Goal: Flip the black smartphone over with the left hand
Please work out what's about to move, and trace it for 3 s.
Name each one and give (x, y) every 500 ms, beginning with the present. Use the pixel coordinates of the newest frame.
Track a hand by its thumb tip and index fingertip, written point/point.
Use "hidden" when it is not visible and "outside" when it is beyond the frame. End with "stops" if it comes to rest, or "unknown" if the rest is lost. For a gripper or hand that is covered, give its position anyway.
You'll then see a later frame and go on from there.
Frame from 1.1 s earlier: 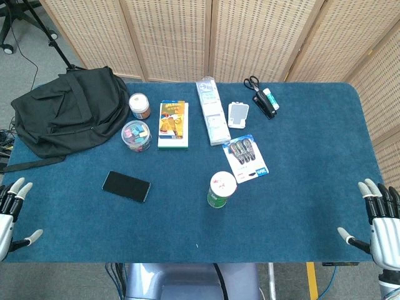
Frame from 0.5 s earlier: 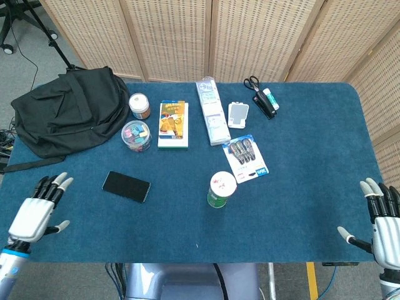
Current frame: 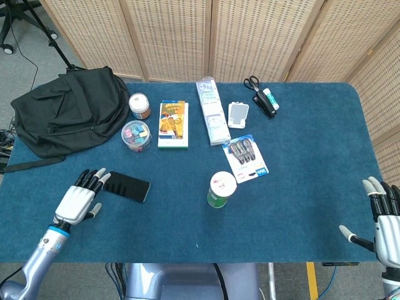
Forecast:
black smartphone with light blue back: (126, 186) (126, 186) (126, 186) (126, 186) (127, 183) (127, 177) (136, 168)
left robot hand: (100, 204)/(110, 174) (111, 201)/(121, 174) (114, 198)/(126, 171) (117, 196)/(129, 170) (120, 189)/(130, 168) (123, 179)/(130, 167) (127, 168)/(132, 143)

